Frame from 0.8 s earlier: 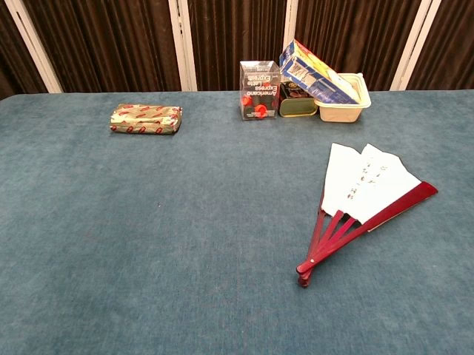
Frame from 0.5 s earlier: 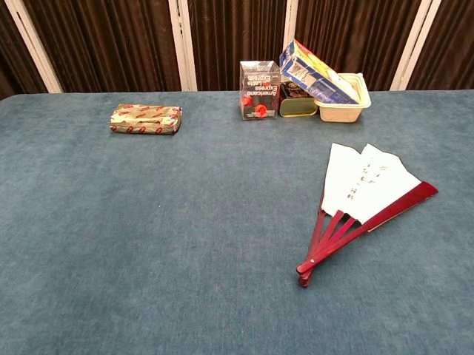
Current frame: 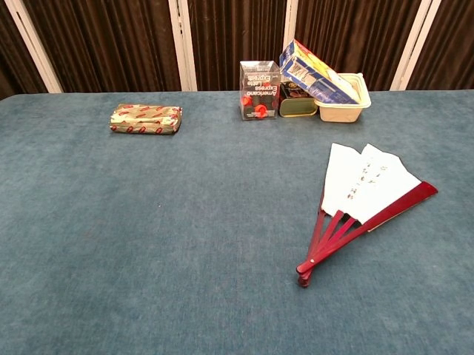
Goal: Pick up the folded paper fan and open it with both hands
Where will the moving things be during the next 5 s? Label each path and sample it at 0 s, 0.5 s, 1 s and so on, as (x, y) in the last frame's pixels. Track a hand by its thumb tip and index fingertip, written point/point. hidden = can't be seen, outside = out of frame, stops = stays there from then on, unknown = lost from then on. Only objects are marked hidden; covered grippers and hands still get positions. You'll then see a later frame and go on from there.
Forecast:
paper folding fan with red ribs: (363, 200) (363, 200) (363, 200) (363, 200) (363, 200) (362, 200) (355, 192) (326, 133) (290, 77) (257, 49) (245, 40)
left robot hand: outside outside outside outside outside outside outside outside outside (42, 82)/(61, 17) (105, 86)/(121, 42)
right robot hand: outside (473, 218)/(451, 143) (407, 260)/(384, 206) (381, 255)/(367, 216) (358, 250)/(350, 225) (346, 241)/(339, 229) (331, 219)/(328, 208) (310, 108)/(311, 96) (279, 22)/(282, 17) outside outside

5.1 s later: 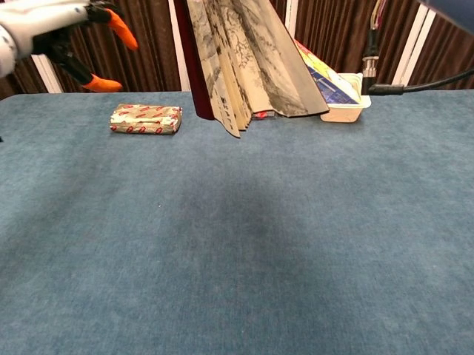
paper folding fan with red ribs: (243, 38) (240, 37) (236, 35) (228, 37) (228, 40) (254, 41) (277, 57) (284, 74) (288, 78) (289, 82) (321, 132)
left robot hand: (121, 87)/(136, 48) (158, 100)/(167, 59) (188, 108)/(187, 69) (185, 102)/(174, 69) (147, 81)/(138, 50) (99, 52)/(95, 20) (94, 46)/(89, 19) (107, 53)/(102, 27) (111, 52)/(105, 26) (98, 59)/(93, 32) (77, 83)/(85, 46)
right robot hand: outside outside outside outside outside outside (367, 3)/(367, 1) (375, 20)/(373, 4) (382, 32)/(380, 10) (385, 43)/(386, 23) (407, 88)/(380, 15)

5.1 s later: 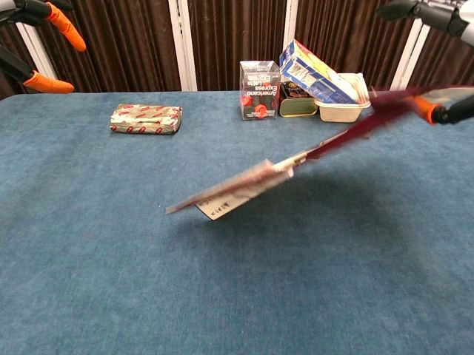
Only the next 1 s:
paper folding fan with red ribs: (330, 144) (337, 181) (344, 198)
left robot hand: (73, 89)/(84, 50) (62, 88)/(76, 40) (42, 79)/(59, 25)
right robot hand: (413, 98)/(378, 13) (414, 153)/(374, 49) (456, 172)/(381, 98)

